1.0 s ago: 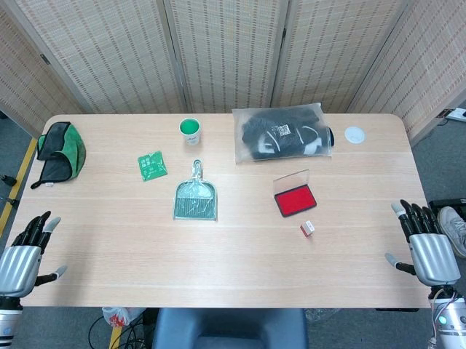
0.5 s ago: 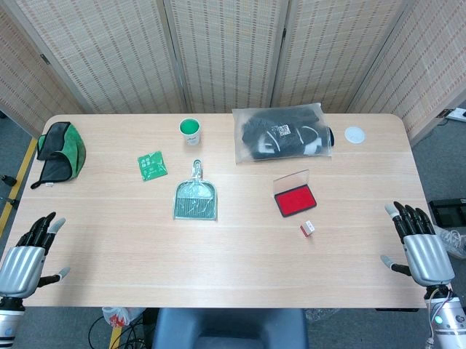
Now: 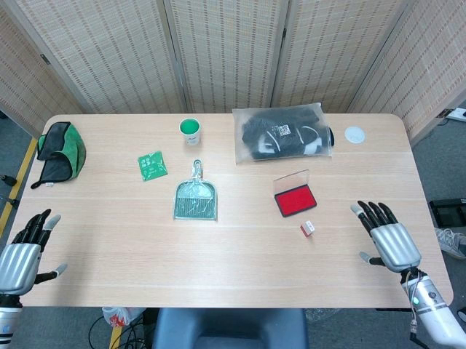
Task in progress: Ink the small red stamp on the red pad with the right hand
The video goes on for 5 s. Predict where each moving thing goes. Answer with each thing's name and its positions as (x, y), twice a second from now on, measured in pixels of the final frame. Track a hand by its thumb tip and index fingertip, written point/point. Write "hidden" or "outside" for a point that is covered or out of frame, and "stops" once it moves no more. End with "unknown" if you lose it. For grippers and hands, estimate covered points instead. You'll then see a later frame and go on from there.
small red and white stamp: (307, 228) (307, 228) (307, 228) (307, 228) (307, 228) (305, 225) (309, 207) (305, 199) (296, 196) stops
left robot hand: (66, 265)/(60, 216) (59, 265)/(49, 217) (58, 265)/(49, 217) (58, 267)/(49, 217) (58, 267)/(47, 218) (58, 268)/(47, 220) (60, 270)/(51, 220) (63, 276)/(55, 224) stops
right robot hand: (360, 253)/(352, 206) (334, 238)/(317, 204) (325, 238)/(309, 211) (318, 237)/(304, 213) (314, 236)/(302, 217) (309, 231)/(303, 219) (314, 214)/(309, 201) (308, 206)/(305, 193) (298, 202)/(296, 189) stops

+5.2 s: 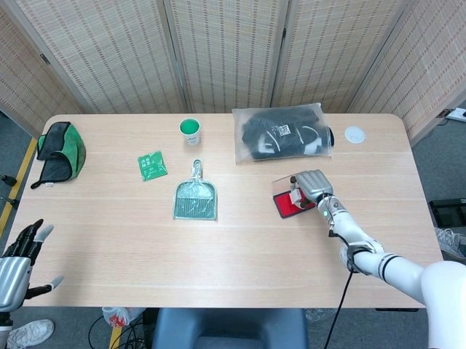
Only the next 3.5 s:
small red and white stamp: (295, 196) (299, 211) (293, 227) stops
right robot hand: (297, 204)/(293, 190) (301, 217)/(296, 204) (298, 232)/(291, 219) (298, 236)/(289, 223) (299, 237)/(291, 223) (302, 237)/(288, 216) (311, 236)/(289, 200) (322, 235)/(300, 192)

